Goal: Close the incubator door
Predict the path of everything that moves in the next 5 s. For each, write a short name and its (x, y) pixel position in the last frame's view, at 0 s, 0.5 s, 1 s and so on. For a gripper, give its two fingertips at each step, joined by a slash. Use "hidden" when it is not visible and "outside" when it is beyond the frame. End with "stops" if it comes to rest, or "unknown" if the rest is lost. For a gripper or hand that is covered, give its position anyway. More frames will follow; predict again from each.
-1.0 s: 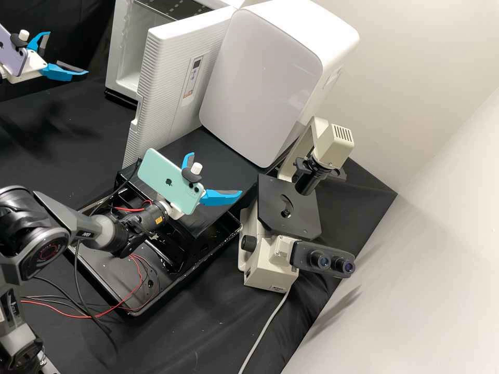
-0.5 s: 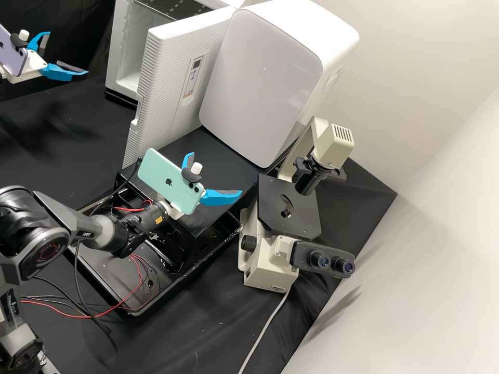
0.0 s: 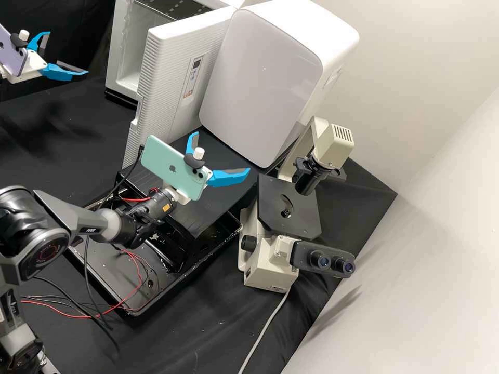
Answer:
white ribbed incubator door: (177, 83) (177, 83) (177, 83) (171, 79) (161, 69) (158, 62) (156, 56) (158, 53) (161, 50) stops
robot's right gripper: (238, 163)/(215, 145) (246, 114)/(220, 99) (248, 88)/(222, 76) (226, 58)/(198, 49) (207, 30)/(179, 25) (207, 19)/(178, 14) (208, 11)/(179, 8) (216, 14)/(190, 9) (217, 20)/(191, 14) (219, 21)/(192, 14) (228, 64)/(180, 48)

